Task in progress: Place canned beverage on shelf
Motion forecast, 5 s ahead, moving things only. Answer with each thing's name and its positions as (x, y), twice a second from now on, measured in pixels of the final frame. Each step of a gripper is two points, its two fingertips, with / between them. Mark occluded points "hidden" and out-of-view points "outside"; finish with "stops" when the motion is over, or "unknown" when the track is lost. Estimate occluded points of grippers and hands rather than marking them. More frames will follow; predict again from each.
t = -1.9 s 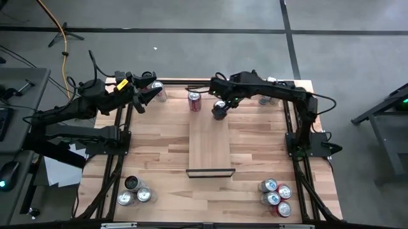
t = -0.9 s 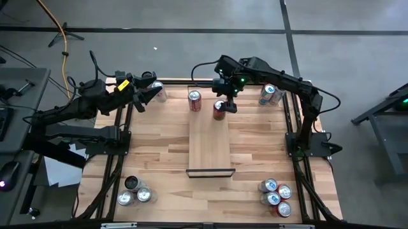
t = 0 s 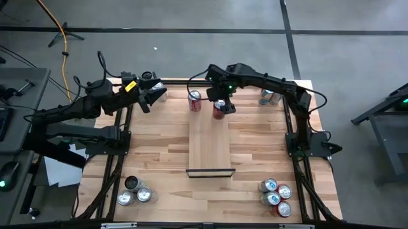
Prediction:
red soda can: (219, 110) (219, 111) (218, 115) (216, 121) (214, 129) stops
robot's right gripper: (220, 110)/(215, 96) (220, 113)/(215, 99) (219, 116)/(216, 106) (219, 128)/(210, 119) (216, 133)/(207, 123) (216, 133)/(207, 123) (216, 135)/(205, 123) (209, 136)/(200, 120) (211, 123)/(222, 111) (210, 131)/(222, 120) (207, 131)/(218, 121)

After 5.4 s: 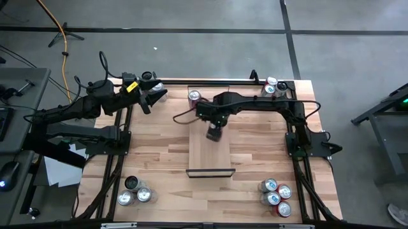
robot's right gripper: (214, 133)/(218, 123) (219, 134)/(210, 123) (216, 133)/(209, 121) (216, 134)/(208, 121) (212, 133)/(203, 118) (208, 127)/(216, 114) (205, 128)/(218, 118) (209, 132)/(222, 123) (210, 132)/(218, 123) (219, 138)/(214, 125) (219, 134)/(215, 121)

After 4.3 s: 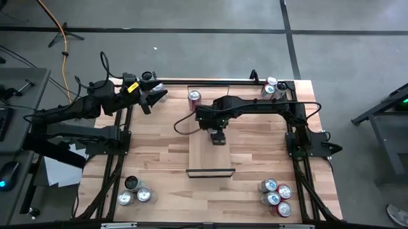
robot's right gripper: (216, 137)/(215, 126) (219, 135)/(214, 123) (218, 133)/(213, 120) (217, 130)/(214, 117) (217, 130)/(214, 117) (216, 130)/(212, 117) (213, 130)/(210, 117) (213, 132)/(209, 116) (207, 127)/(202, 111) (194, 119)/(197, 102) (205, 136)/(204, 120)

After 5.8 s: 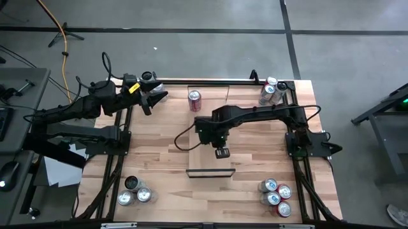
red soda can: hidden (214, 127) (214, 125) (213, 121) (213, 116) (212, 111) (212, 107) (212, 104) (212, 102) stops
robot's left gripper: (162, 83)/(166, 91) (162, 83)/(166, 91) (164, 93)/(167, 99) (176, 111)/(176, 111) (176, 113)/(177, 113) (176, 110)/(176, 110) stops
robot's right gripper: (215, 146)/(215, 146) (219, 141)/(219, 141) (215, 135)/(215, 135) (215, 132)/(215, 132) (212, 122)/(212, 122) (212, 113)/(212, 113) (211, 112)/(211, 112) (213, 108)/(213, 108) (212, 105)/(212, 105) (224, 100)/(224, 100) (220, 95)/(220, 95)

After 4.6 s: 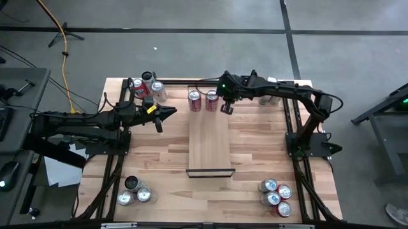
robot's left gripper: (176, 109)/(176, 109) (176, 109)/(176, 109) (176, 109)/(176, 109) (176, 109)/(176, 109) (172, 89)/(173, 90) (172, 91)/(173, 97) (175, 98)/(176, 107) (177, 99)/(178, 108) stops
robot's right gripper: (224, 97)/(224, 97) (219, 95)/(219, 95) (217, 96)/(217, 96) (218, 97)/(218, 97) (236, 91)/(236, 91) (242, 86)/(242, 86) (243, 87)/(243, 87) (241, 98)/(249, 87) (240, 103)/(246, 90) (248, 139)/(254, 130) (280, 194)/(289, 183)

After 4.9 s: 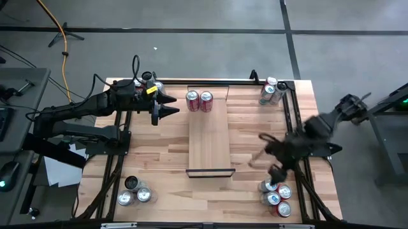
red soda can: (282, 192) (282, 192) (282, 192) (282, 192) (282, 192) (282, 192) (281, 192) (280, 192) (278, 191) (273, 186) (267, 178)
robot's right gripper: (272, 186)/(281, 176) (290, 199)/(302, 186) (287, 197)/(296, 185) (284, 198)/(294, 186) (283, 198)/(292, 186) (283, 198)/(292, 186) (285, 196)/(293, 184) (282, 197)/(290, 185) (280, 194)/(289, 182) (282, 186)/(292, 175) (276, 174)/(284, 162)

